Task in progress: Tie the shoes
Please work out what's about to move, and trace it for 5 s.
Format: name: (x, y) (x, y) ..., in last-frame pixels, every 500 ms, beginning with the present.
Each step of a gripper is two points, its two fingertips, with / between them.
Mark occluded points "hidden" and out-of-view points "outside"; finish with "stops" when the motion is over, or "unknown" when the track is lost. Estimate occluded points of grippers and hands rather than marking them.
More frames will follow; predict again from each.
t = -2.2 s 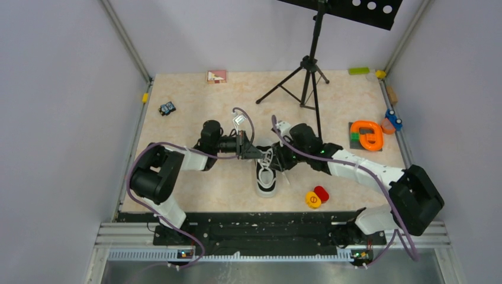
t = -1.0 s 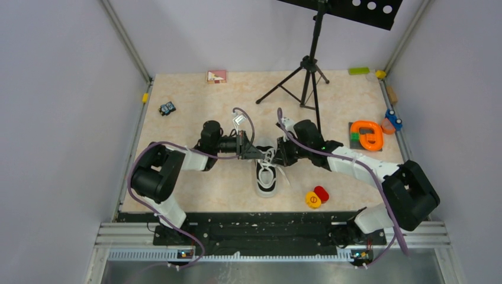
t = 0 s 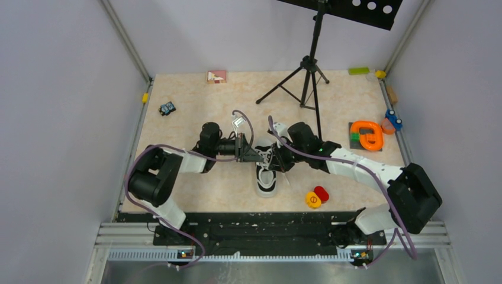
robot's right gripper: (269, 168)/(269, 168) (266, 169)/(266, 169) (264, 171)/(267, 169) (261, 167)/(265, 165) (260, 166)/(265, 165) (260, 163)/(266, 162) (263, 157)/(270, 156) (269, 153)/(277, 152) (273, 153)/(276, 153) (269, 156)/(272, 156) (264, 161)/(266, 160)

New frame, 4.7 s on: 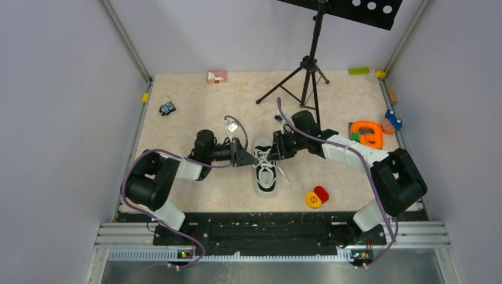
robot's left gripper: (259, 161)/(259, 161) (258, 160)/(258, 160) (258, 160)/(258, 160) (258, 160)/(258, 160) (258, 160)/(258, 160) (258, 160)/(258, 160) (256, 158)/(256, 158) (256, 159)/(256, 159) (255, 160)/(255, 160) (252, 161)/(252, 161) (247, 159)/(247, 159)
robot's right gripper: (267, 159)/(270, 158) (263, 162)/(264, 161) (262, 165)/(265, 164) (263, 164)/(266, 163) (263, 164)/(264, 164) (264, 163)/(264, 163) (266, 158)/(266, 158) (273, 156)/(273, 156) (278, 152)/(278, 152) stops

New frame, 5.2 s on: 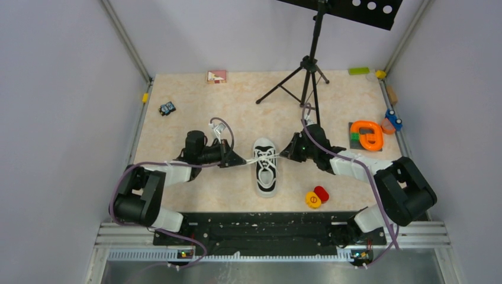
robot's right gripper: (281, 153)/(281, 153) (282, 154)/(282, 154) (282, 151)/(282, 151) (285, 148)/(285, 148) (287, 152)/(287, 152) (287, 157)/(287, 157) (288, 155)/(288, 155) (288, 154)/(288, 154) (285, 147)/(294, 150) (266, 166)/(274, 166) (264, 164)/(268, 164)

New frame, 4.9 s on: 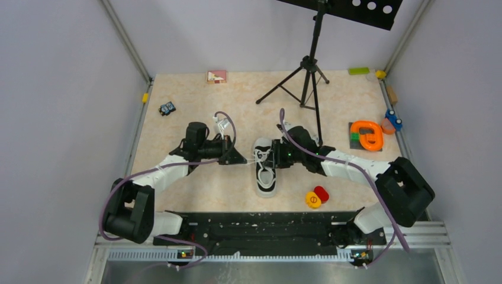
robot's left gripper: (246, 161)/(246, 161) (246, 161)/(246, 161) (247, 161)/(247, 161) (247, 161)/(247, 161) (247, 161)/(247, 161) (247, 161)/(247, 161) (248, 160)/(248, 160) (251, 162)/(251, 162) (243, 162)/(253, 162) (233, 149)/(246, 142) (239, 161)/(249, 153)
robot's right gripper: (264, 164)/(268, 164) (268, 165)/(268, 165) (273, 169)/(273, 169) (273, 176)/(273, 176) (274, 182)/(274, 182) (275, 184)/(275, 184) (274, 184)/(281, 182) (270, 158)/(278, 159) (265, 152)/(273, 153) (267, 149)/(275, 150) (268, 150)/(276, 150)

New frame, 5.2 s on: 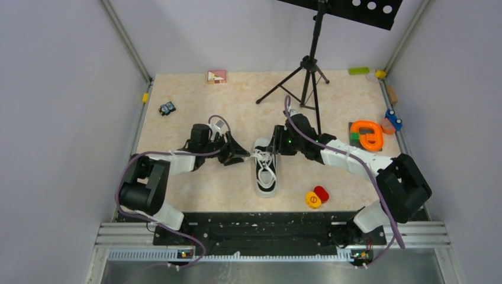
robot's left gripper: (245, 159)/(250, 154) (251, 156)/(251, 156) (261, 168)/(261, 168) (252, 174)/(261, 169) (237, 154)/(251, 147) (246, 157)/(253, 146) (253, 155)/(257, 147) (255, 150)/(255, 150) (248, 146)/(248, 146) (240, 146)/(240, 146) (236, 147)/(236, 147)

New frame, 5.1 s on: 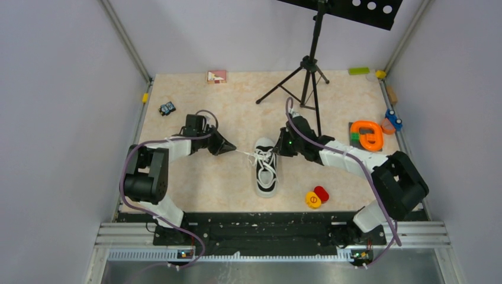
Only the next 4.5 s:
robot's left gripper: (235, 147)/(235, 147) (234, 145)/(234, 145) (235, 145)/(235, 145) (234, 145)/(234, 145) (234, 145)/(234, 145) (234, 145)/(234, 145) (232, 147)/(235, 144) (230, 153)/(240, 145) (248, 160)/(253, 155) (249, 159)/(249, 159)

